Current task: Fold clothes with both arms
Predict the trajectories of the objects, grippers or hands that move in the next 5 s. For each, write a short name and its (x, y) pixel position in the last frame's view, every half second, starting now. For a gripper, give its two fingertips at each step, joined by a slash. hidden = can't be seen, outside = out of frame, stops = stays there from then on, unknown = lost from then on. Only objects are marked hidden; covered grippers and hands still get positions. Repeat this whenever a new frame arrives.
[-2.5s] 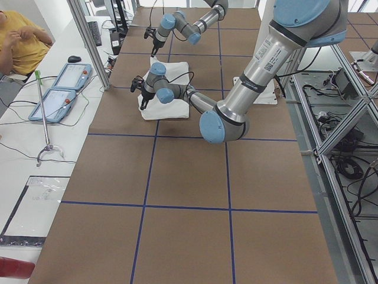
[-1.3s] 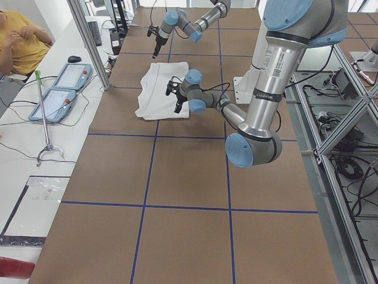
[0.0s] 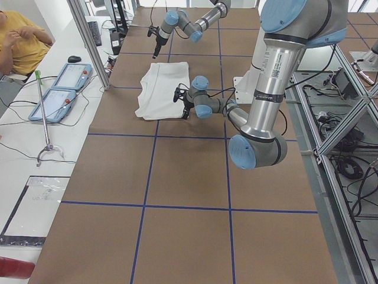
white cloth garment: (165, 91) (165, 91) (165, 91) (159, 97) (152, 106) (145, 113) (143, 116) stops
robot's left gripper: (183, 117)/(185, 106) (183, 117)/(185, 109) (184, 113)/(184, 113) (176, 119)/(176, 118) (139, 129)/(139, 129) (111, 129)/(111, 129) (106, 127)/(111, 122) (110, 128)/(119, 118) (113, 131)/(121, 120) stops
robot's right gripper: (154, 59)/(156, 51) (154, 59)/(156, 51) (154, 59)/(156, 51) (154, 59)/(156, 52) (156, 61)/(158, 53) (157, 62)/(159, 54) (153, 67)/(156, 60) (149, 83)/(153, 76) (150, 94)/(153, 87) (152, 96)/(154, 90) (153, 97)/(155, 92)

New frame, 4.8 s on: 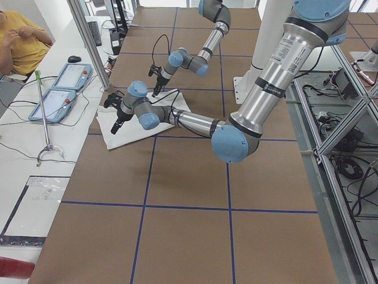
white cloth garment: (142, 117) (143, 117) (143, 117) (148, 111) (160, 100) (167, 95) (169, 94) stops
robot's right gripper: (153, 97)/(155, 91) (154, 96)/(155, 92) (154, 94)/(154, 94) (154, 88)/(154, 88) (174, 79)/(174, 78) (187, 76)/(187, 75) (185, 79)/(185, 73) (169, 85)/(170, 76) (162, 85)/(162, 75) stops

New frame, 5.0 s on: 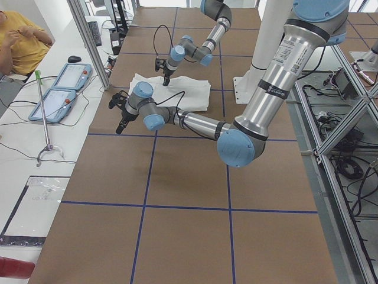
robot's right gripper: (164, 85)/(164, 74) (165, 82)/(164, 71) (166, 75)/(164, 64) (167, 70)/(165, 59) (162, 78)/(162, 68) (163, 83)/(164, 73) (166, 80)/(166, 69) (168, 73)/(167, 62) (170, 69)/(169, 58) (183, 79)/(183, 69) (190, 81)/(191, 70)

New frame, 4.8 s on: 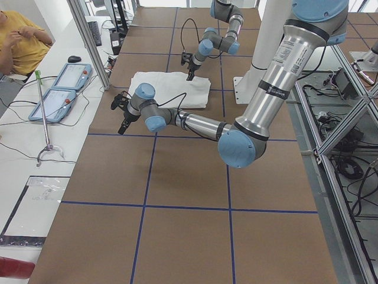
robot's left gripper: (120, 133)/(128, 121) (121, 133)/(128, 121) (121, 133)/(128, 122) (121, 133)/(128, 122) (121, 133)/(129, 121) (132, 124)/(138, 111) (168, 106)/(171, 92) (195, 102)/(194, 88) (199, 106)/(197, 93) (199, 108)/(198, 95) (200, 109)/(198, 96)
robot's right gripper: (188, 80)/(189, 70) (189, 81)/(190, 70) (186, 78)/(188, 68) (188, 74)/(190, 63) (192, 65)/(194, 53) (193, 63)/(194, 53) (196, 62)/(196, 57) (199, 60)/(201, 58) stops

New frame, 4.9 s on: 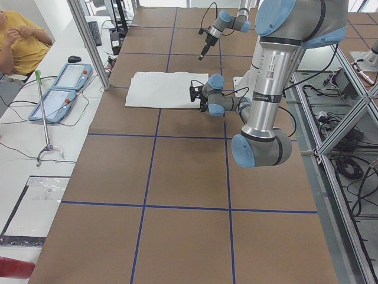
robot's left gripper: (200, 109)/(198, 97) (200, 107)/(199, 100) (201, 106)/(200, 99) (200, 102)/(200, 101) (200, 102)/(200, 101) (200, 101)/(200, 101) (200, 101)/(200, 101) (200, 101)/(200, 100) (200, 101)/(200, 100) (200, 98)/(200, 98) (205, 85)/(205, 84)
robot's right gripper: (199, 60)/(201, 58) (199, 60)/(201, 58) (200, 61)/(201, 59) (202, 67)/(205, 64) (204, 77)/(209, 74) (204, 82)/(210, 79) (204, 85)/(210, 81) (203, 86)/(209, 83) (204, 85)/(206, 84) (204, 83)/(205, 83) (215, 68)/(215, 68)

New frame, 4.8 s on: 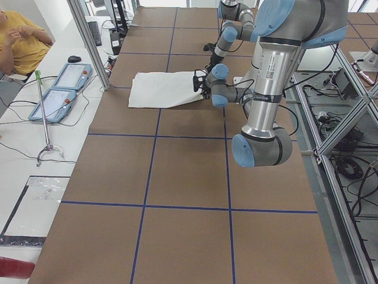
white cloth garment: (170, 89) (179, 87) (184, 87) (181, 88) (178, 90) (176, 91) stops
robot's left gripper: (202, 93)/(202, 93) (210, 77)/(210, 76) (206, 77)/(206, 76) (185, 81)/(185, 80) (170, 91)/(170, 91) (163, 99)/(163, 98) (159, 99)/(161, 92) (158, 102)/(163, 91) (164, 105)/(170, 96) (165, 107)/(170, 97) (157, 105)/(161, 96)
robot's right gripper: (207, 76)/(207, 76) (220, 61)/(220, 61) (211, 58)/(211, 58) (191, 60)/(191, 60) (176, 68)/(176, 68) (172, 71)/(172, 71) (167, 75)/(171, 71) (167, 76)/(173, 69) stops

